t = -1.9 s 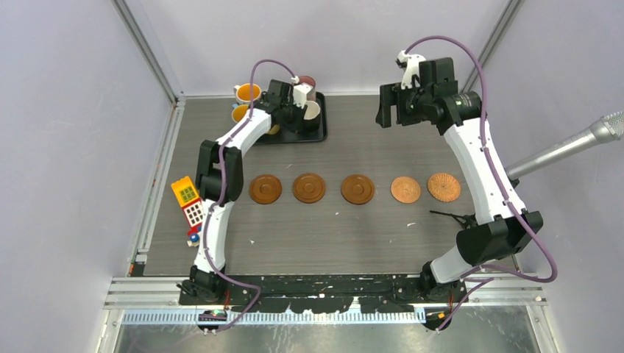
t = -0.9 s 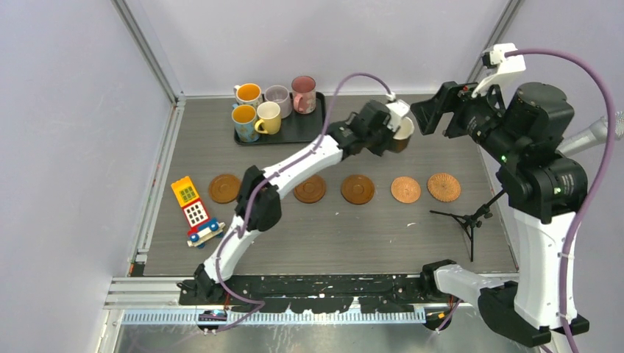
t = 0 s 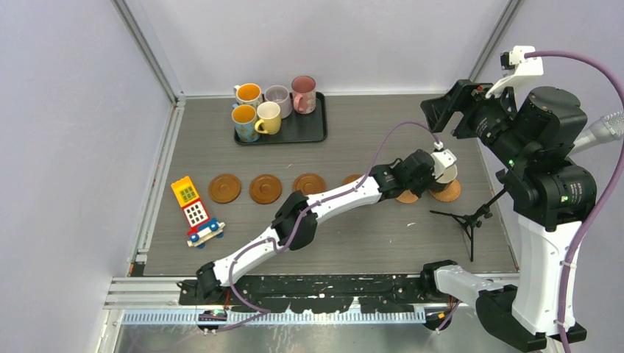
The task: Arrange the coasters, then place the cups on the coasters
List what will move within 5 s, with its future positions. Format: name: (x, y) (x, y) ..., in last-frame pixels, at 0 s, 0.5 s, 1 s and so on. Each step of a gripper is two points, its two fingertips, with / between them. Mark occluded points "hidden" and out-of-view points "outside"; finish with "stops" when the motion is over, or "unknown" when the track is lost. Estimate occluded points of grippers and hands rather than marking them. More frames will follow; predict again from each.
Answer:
robot's left gripper: (427, 182)/(430, 186) (435, 184)/(437, 188) (435, 187)/(438, 191) (438, 182)/(444, 188) (438, 187)/(446, 197) (440, 190)/(450, 203) (391, 148)/(407, 165) (268, 120)/(285, 124) (251, 127)/(267, 130) (254, 129)/(269, 132) (261, 130)/(270, 132)
robot's right gripper: (425, 101)/(457, 100) (427, 103)/(460, 102) (428, 103)/(461, 102) (429, 104)/(462, 103) (431, 105)/(465, 104) (432, 106)/(465, 104) (420, 108)/(451, 106) (402, 116)/(430, 115) (399, 119)/(426, 119) stops

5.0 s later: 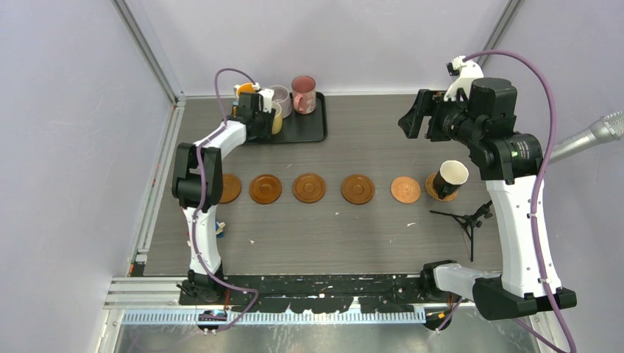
yellow mug: (272, 118) (272, 119) (285, 123) (334, 138) (390, 166) (411, 171) (412, 177) stops
robot's left gripper: (261, 130)/(270, 132) (265, 127)/(268, 128) (269, 135)/(272, 136) (324, 143)/(327, 144) (380, 172)/(383, 175) (396, 182)/(399, 184) (405, 189)/(408, 191) (404, 191)/(408, 193) (403, 192)/(406, 194) (401, 191)/(405, 193) (400, 186)/(415, 193)
robot's right gripper: (400, 121)/(429, 121) (402, 121)/(430, 120) (403, 122)/(432, 120) (405, 122)/(435, 121) (406, 122)/(435, 122) (409, 122)/(439, 121) stops

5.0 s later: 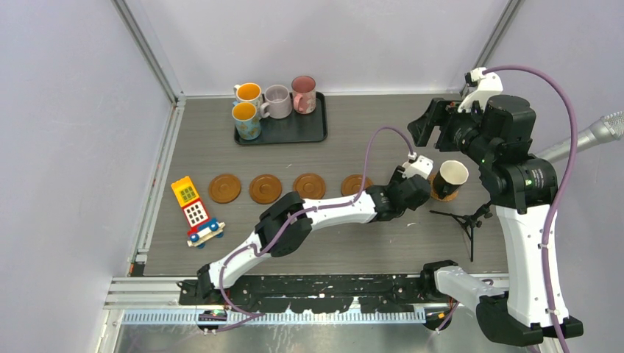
blue mug with orange interior: (247, 121) (247, 121) (247, 121) (247, 121) (248, 121) (250, 122) (273, 121) (274, 120) stops
robot's left gripper: (400, 187)/(415, 194) (389, 185)/(412, 199) (319, 134)/(345, 148) (221, 115)/(247, 115) (219, 114)/(238, 109) (238, 121)/(254, 113) (269, 122)/(284, 118) (235, 94)/(251, 106) (250, 111)/(260, 128) (263, 125)/(267, 135) (267, 128)/(270, 131)
robot's right gripper: (411, 125)/(440, 125) (408, 126)/(438, 126) (396, 116)/(423, 117) (384, 114)/(410, 116) (380, 115)/(406, 115) (382, 114)/(408, 115) (381, 114)/(407, 115) (381, 115)/(407, 115) (379, 118)/(404, 116) stops

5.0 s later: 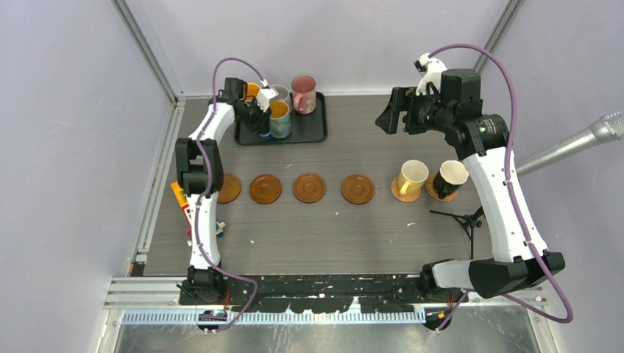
blue mug with orange interior: (279, 119) (279, 116) (315, 126) (347, 155) (358, 174) (361, 181) stops
robot's left gripper: (268, 128)/(270, 131) (270, 127)/(273, 129) (301, 131)/(305, 134) (339, 179)/(344, 183) (343, 183)/(347, 187) (347, 186)/(351, 190) (346, 191)/(350, 195) (347, 189)/(352, 195) (345, 176)/(357, 189) (305, 138)/(324, 150) (284, 111)/(300, 118)
robot's right gripper: (377, 122)/(402, 119) (377, 124)/(402, 121) (388, 126)/(416, 124) (394, 130)/(423, 128) (396, 133)/(425, 131) (399, 133)/(428, 132) (398, 133)/(427, 133) (398, 134)/(427, 133) (397, 135)/(426, 135) stops

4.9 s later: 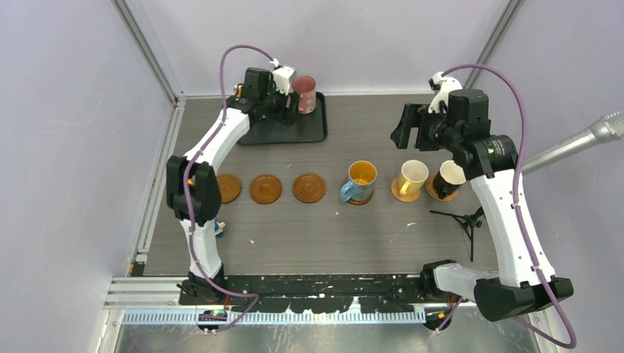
pink mug: (303, 95) (303, 95) (305, 95) (299, 111) (298, 114) (299, 113) (293, 116) (290, 129) (305, 174) (308, 178) (311, 180)
robot's left gripper: (283, 111)/(299, 118) (291, 103)/(306, 107) (296, 106)/(301, 107) (289, 120)/(293, 122) (286, 117)/(298, 122) (289, 122)/(294, 124) (284, 126)/(288, 127) (277, 137)/(283, 139) (292, 185)/(297, 188) (297, 185)/(301, 188) (298, 188)/(303, 191)

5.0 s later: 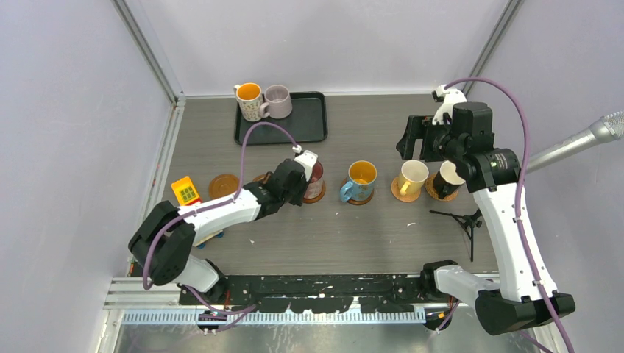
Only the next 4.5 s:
robot's left gripper: (298, 188)/(303, 191) (298, 188)/(310, 194) (286, 183)/(309, 198) (263, 129)/(288, 137) (236, 104)/(258, 106) (230, 91)/(249, 90) (245, 107)/(261, 105) (269, 110)/(284, 115) (218, 79)/(230, 80) (229, 85)/(239, 84)

